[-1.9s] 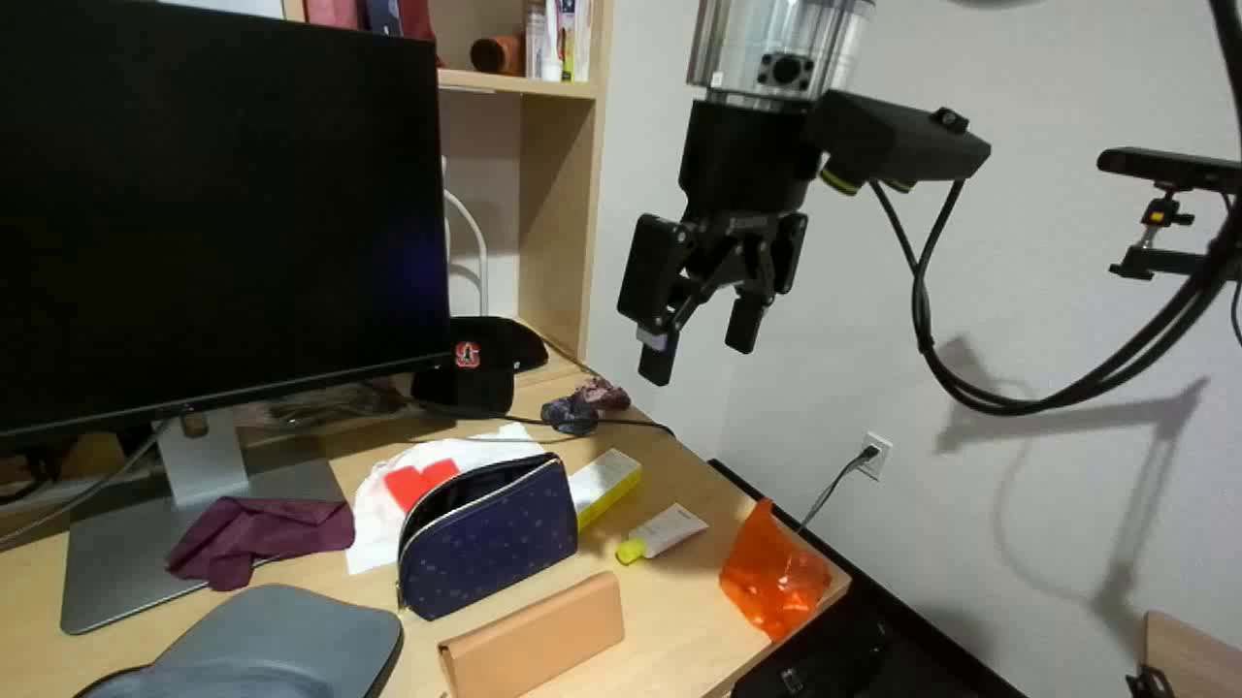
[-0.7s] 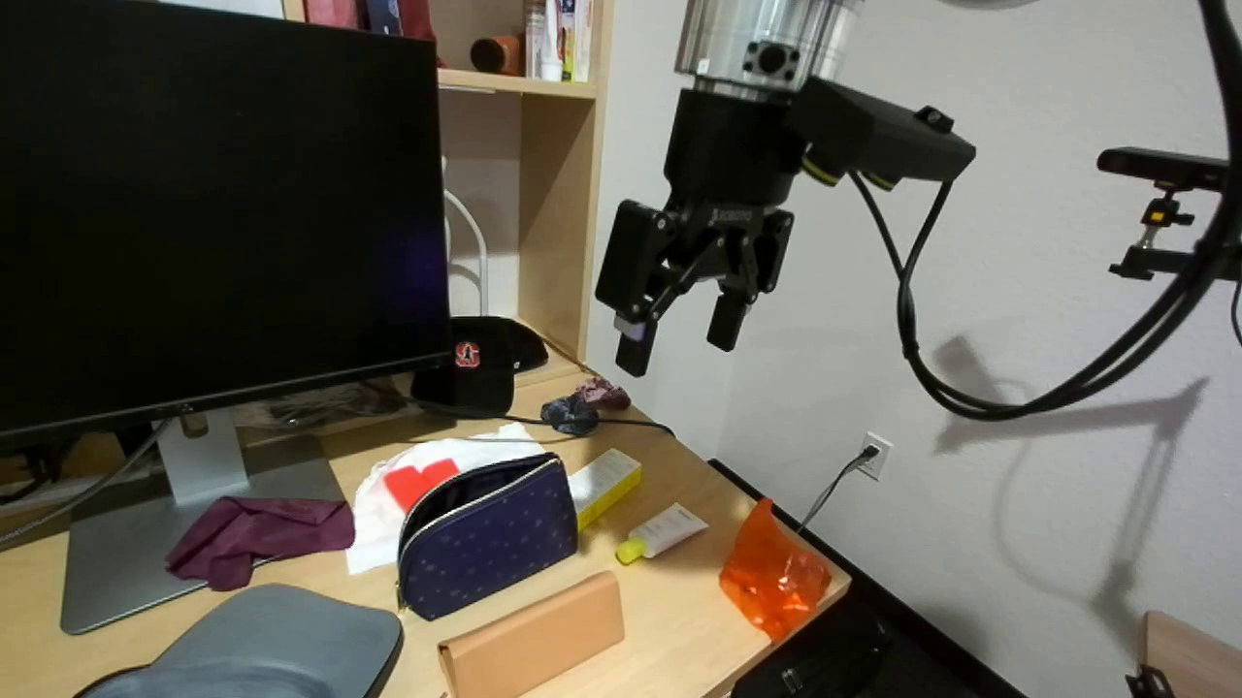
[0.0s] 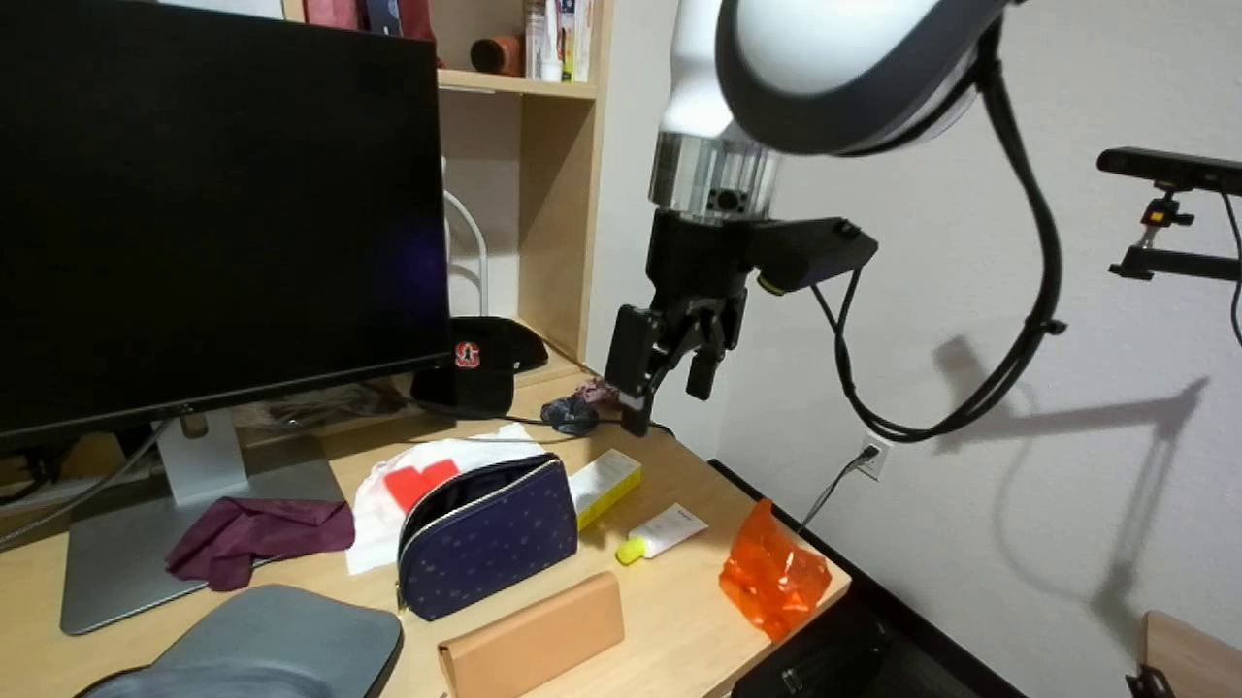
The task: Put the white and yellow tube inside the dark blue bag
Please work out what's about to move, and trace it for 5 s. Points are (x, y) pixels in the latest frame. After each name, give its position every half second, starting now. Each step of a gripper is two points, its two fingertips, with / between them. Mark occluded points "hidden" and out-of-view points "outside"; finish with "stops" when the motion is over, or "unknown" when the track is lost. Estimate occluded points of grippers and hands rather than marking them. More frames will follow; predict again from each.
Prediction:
gripper: (697, 396)/(637, 428) (682, 425)/(637, 465) (672, 432)/(639, 475) (630, 453)/(620, 492) (626, 463)/(616, 504) (612, 496)/(610, 539) (611, 478)/(614, 524) (594, 473)/(611, 523) (600, 498)/(626, 547) (597, 503)/(637, 545) (578, 503)/(615, 548)

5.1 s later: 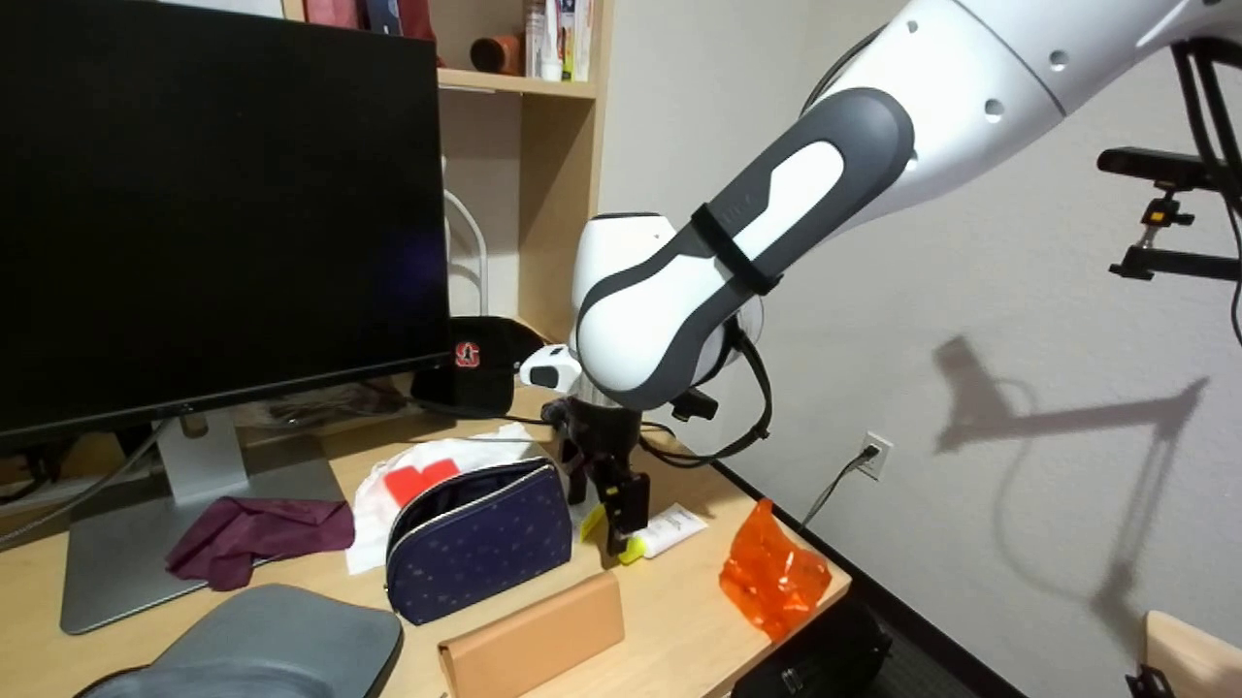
white and yellow tube: (662, 533) (662, 533) (662, 533) (662, 533) (662, 534) (660, 533) (654, 521) (623, 484) (605, 467) (539, 453) (478, 448)
gripper: (579, 504)/(615, 549) (599, 518)/(637, 566) (617, 517)/(655, 564) (625, 532)/(664, 576) (619, 542)/(655, 579) (622, 553)/(638, 570) (617, 541)/(627, 553) (581, 492)/(592, 504) (552, 471)/(564, 484) (489, 452)/(498, 468) (404, 442)/(411, 461)

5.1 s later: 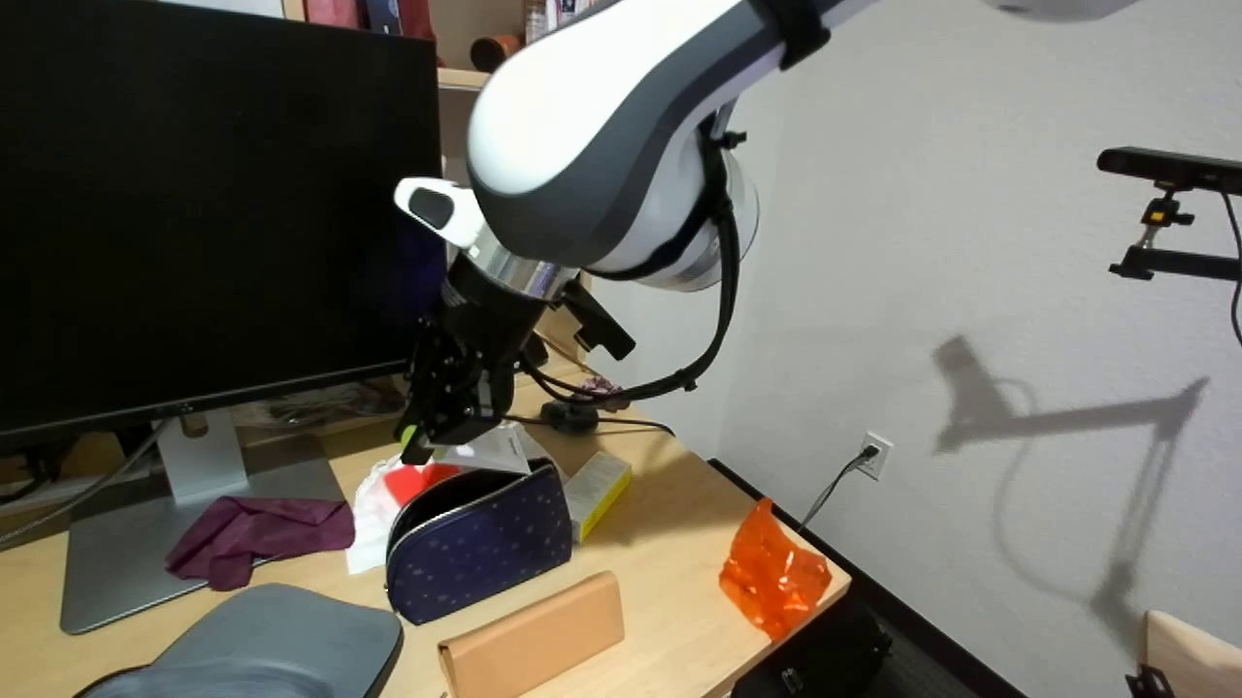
white and yellow tube: (470, 448) (428, 453) (417, 444) (427, 438) (430, 467) (431, 505) (433, 543) stops
gripper: (406, 441)/(413, 461) (366, 431)/(365, 451) (356, 416)/(353, 436) (366, 398)/(361, 419) (376, 432)/(371, 454) (374, 451)/(368, 474) (430, 467)/(412, 523) (551, 456)/(543, 516) (640, 432)/(632, 467) (655, 434)/(626, 459) (679, 436)/(624, 456)

